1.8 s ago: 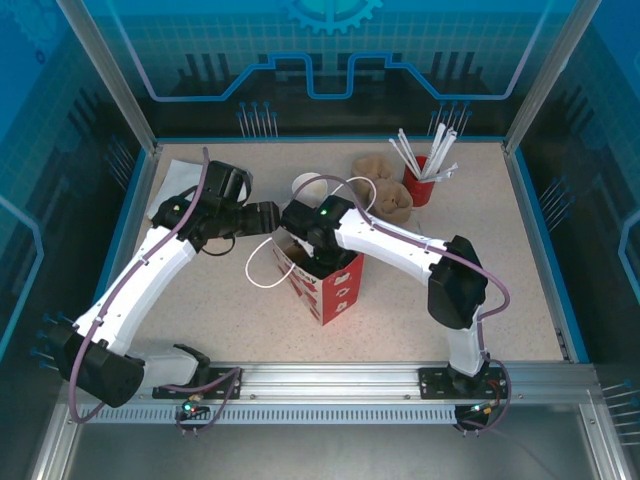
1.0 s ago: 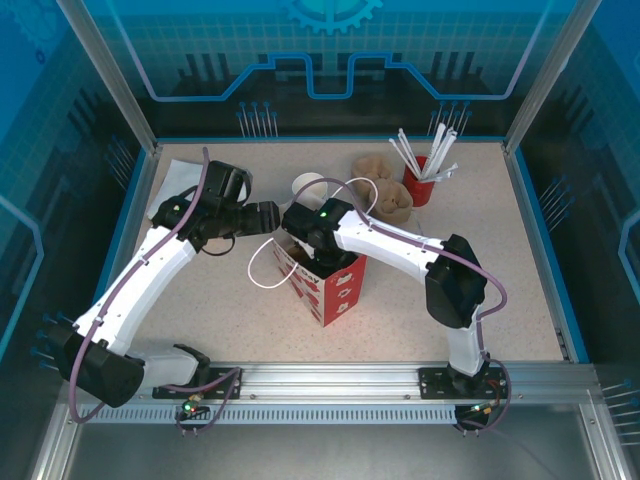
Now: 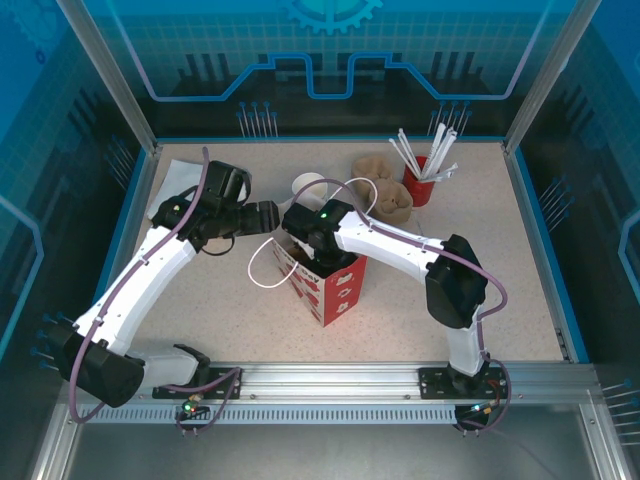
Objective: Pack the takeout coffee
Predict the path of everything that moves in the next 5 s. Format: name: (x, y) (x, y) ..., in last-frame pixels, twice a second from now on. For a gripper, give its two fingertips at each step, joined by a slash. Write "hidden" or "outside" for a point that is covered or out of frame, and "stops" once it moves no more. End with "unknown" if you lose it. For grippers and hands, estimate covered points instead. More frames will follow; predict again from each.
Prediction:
robot's left gripper: (239, 221)/(271, 217) (239, 221)/(271, 217) (240, 221)/(271, 217) (244, 222)/(274, 218) (245, 222)/(275, 218) (245, 222)/(276, 218) (245, 222)/(276, 218) (244, 222)/(276, 218) (243, 221)/(278, 217) (240, 214)/(276, 209) (218, 211)/(256, 206)
robot's right gripper: (315, 289)/(340, 271) (315, 290)/(339, 272) (312, 289)/(337, 271) (308, 286)/(339, 266) (304, 274)/(336, 256) (301, 265)/(334, 246) (302, 254)/(336, 236) (315, 234)/(346, 218) (353, 208)/(382, 199) (391, 214)/(421, 210) (391, 187)/(415, 183)

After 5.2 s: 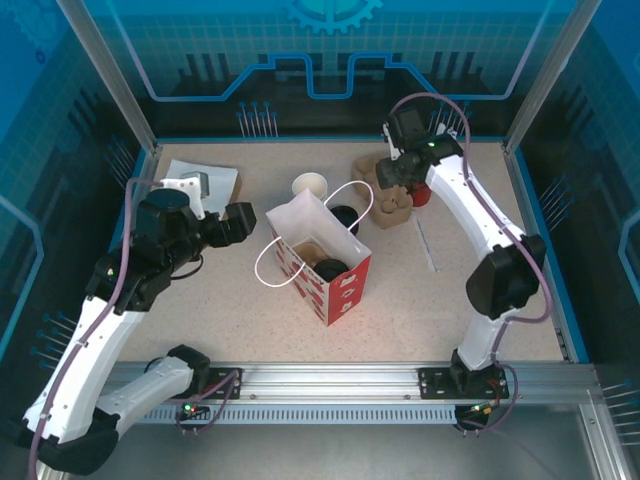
paper-wrapped straw: hidden hidden hidden hidden hidden (411, 158) (419, 144) (374, 172) (326, 207) (324, 230) (322, 252)
robot's left gripper: (210, 214)/(248, 208) (199, 216)/(239, 211) (197, 219)/(237, 214) stops
robot's right gripper: (387, 178)/(409, 173) (383, 153)/(399, 147) (384, 148)/(396, 142) (392, 144)/(393, 144) (399, 133)/(399, 133) (411, 125)/(411, 125) (431, 115)/(431, 115) (347, 159)/(347, 159) (300, 183)/(300, 183) (285, 208)/(285, 207) (280, 212)/(290, 203)

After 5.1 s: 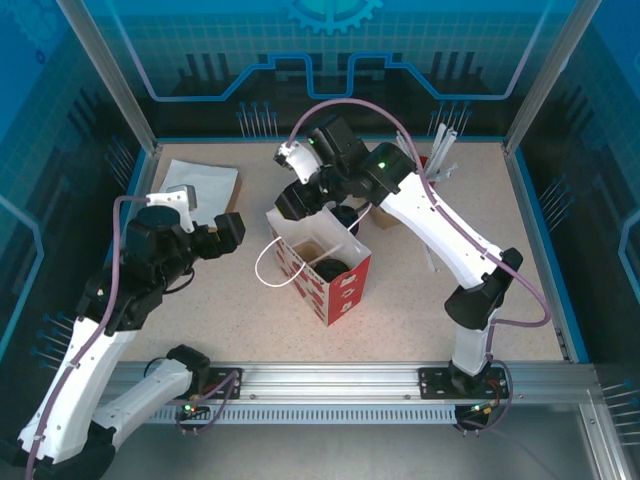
robot's left gripper: (196, 224)/(236, 217) (200, 224)/(240, 216) (193, 215)/(231, 202) (188, 216)/(225, 202) (194, 214)/(224, 211) (208, 207)/(228, 209) (212, 206)/(225, 207) stops
robot's right gripper: (280, 209)/(291, 198) (312, 193)/(331, 177) (358, 191)/(387, 178) (380, 196)/(410, 191) (383, 199)/(414, 195) (388, 200)/(418, 196) (390, 200)/(420, 198) stops

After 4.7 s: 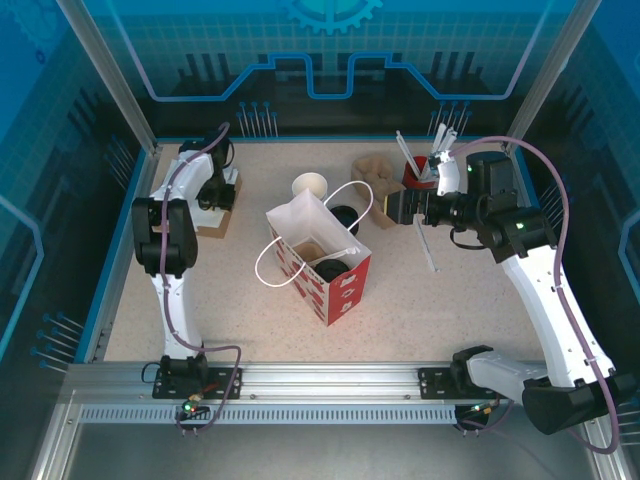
white napkin: (193, 195) (193, 195) (194, 195) (193, 195) (191, 196) (195, 202) (199, 199) (197, 198) (196, 188) (200, 148) (246, 132)
robot's left gripper: (213, 210)/(223, 211) (214, 210)/(222, 211) (218, 211)/(220, 211) (215, 206)/(216, 206) (199, 193)/(199, 193) (208, 219)/(208, 219) (211, 210)/(211, 210) (205, 210)/(216, 210) (207, 209)/(209, 209) (186, 165)/(186, 165) (236, 135)/(236, 135)
robot's right gripper: (387, 202)/(418, 200) (387, 204)/(417, 202) (387, 204)/(417, 202) (387, 204)/(417, 202) (386, 204)/(416, 202) (385, 205)/(415, 203) (386, 206)/(415, 204) (386, 207)/(415, 204) (386, 207)/(415, 204) (387, 205)/(416, 197) (368, 187)/(387, 158)

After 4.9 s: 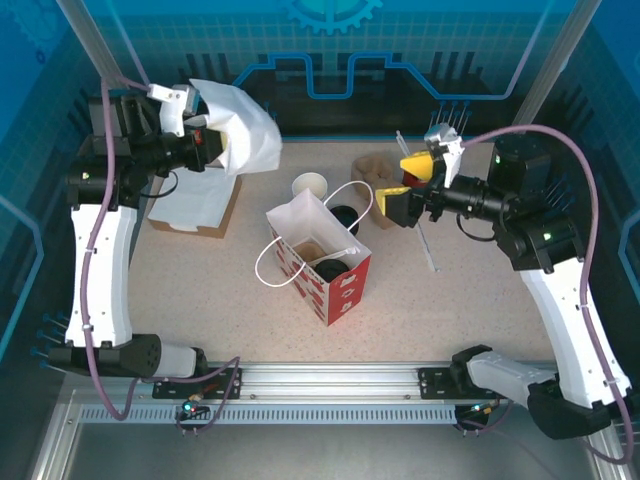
white napkin: (238, 128) (276, 148) (307, 168) (305, 182) (304, 186) (313, 195) (317, 216) (316, 233) (317, 245) (318, 251) (321, 252)
robot's left gripper: (224, 137)/(224, 137) (267, 151)/(267, 151) (282, 173)/(282, 173) (280, 178)/(280, 178) (280, 177)/(280, 180) (232, 171)/(254, 199) (203, 207)/(237, 220) (199, 215)/(234, 225) stops
robot's right gripper: (379, 193)/(402, 165) (336, 206)/(347, 162) (321, 207)/(326, 150) (312, 203)/(314, 161) (315, 191)/(315, 188) (330, 196)/(330, 196) (329, 220)/(329, 220) (320, 239)/(321, 239) (322, 250)/(322, 250) (321, 254)/(322, 252) (315, 256)/(325, 243)

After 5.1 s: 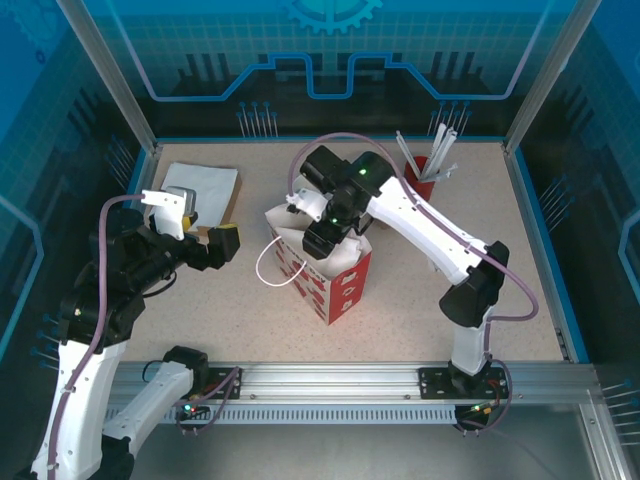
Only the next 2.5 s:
robot's left gripper: (198, 214)/(236, 225) (191, 213)/(230, 215) (177, 221)/(217, 212) (179, 233)/(217, 221) (184, 240)/(221, 230) (200, 235)/(235, 231)
robot's right gripper: (313, 253)/(325, 237) (336, 222)/(356, 200) (413, 218)/(451, 206) (431, 231)/(470, 229) (423, 249)/(459, 245) (415, 237)/(448, 231)

